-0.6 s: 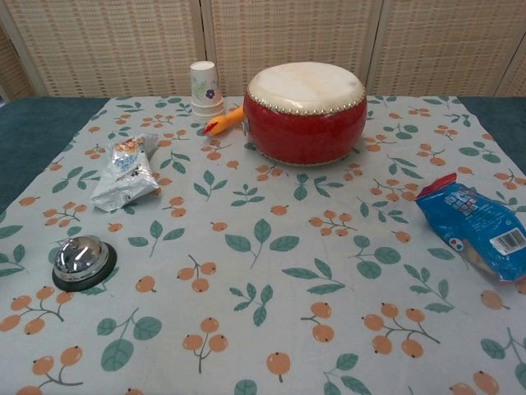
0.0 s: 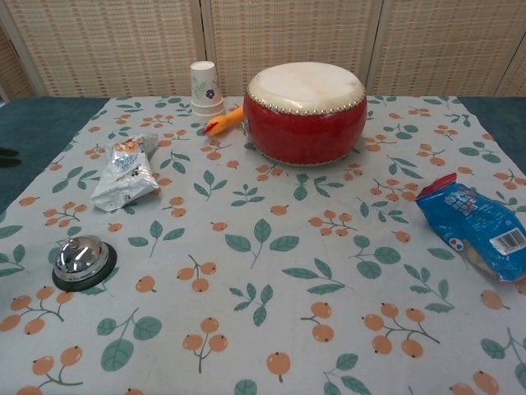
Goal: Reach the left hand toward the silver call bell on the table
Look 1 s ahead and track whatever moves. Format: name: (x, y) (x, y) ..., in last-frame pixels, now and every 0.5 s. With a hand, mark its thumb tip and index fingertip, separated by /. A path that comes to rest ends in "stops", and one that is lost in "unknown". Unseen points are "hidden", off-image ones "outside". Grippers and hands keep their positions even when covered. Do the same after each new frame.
left robot hand: (0, 191)/(20, 162) (52, 227)/(119, 196) (88, 249)/(150, 217)

